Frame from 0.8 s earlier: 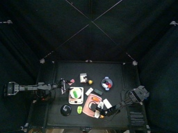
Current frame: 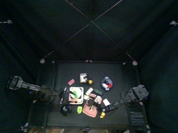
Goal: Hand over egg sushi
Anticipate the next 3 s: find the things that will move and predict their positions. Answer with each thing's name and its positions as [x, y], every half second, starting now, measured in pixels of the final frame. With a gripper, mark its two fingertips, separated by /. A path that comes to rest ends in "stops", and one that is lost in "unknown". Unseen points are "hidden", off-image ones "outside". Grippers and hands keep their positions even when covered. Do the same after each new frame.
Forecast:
egg sushi: [87, 98] [85, 100] [84, 100] [84, 100] stops
left gripper: [75, 95]/[74, 101] [79, 96]/[77, 102] [80, 97]/[79, 102] [81, 97]/[80, 102] [82, 97]/[81, 102] stops
right gripper: [86, 100]/[88, 97] [85, 102]/[86, 98] [85, 102]/[86, 98] [84, 102]/[86, 98] [84, 102]/[86, 98] [83, 104]/[87, 97] [84, 104]/[87, 97]

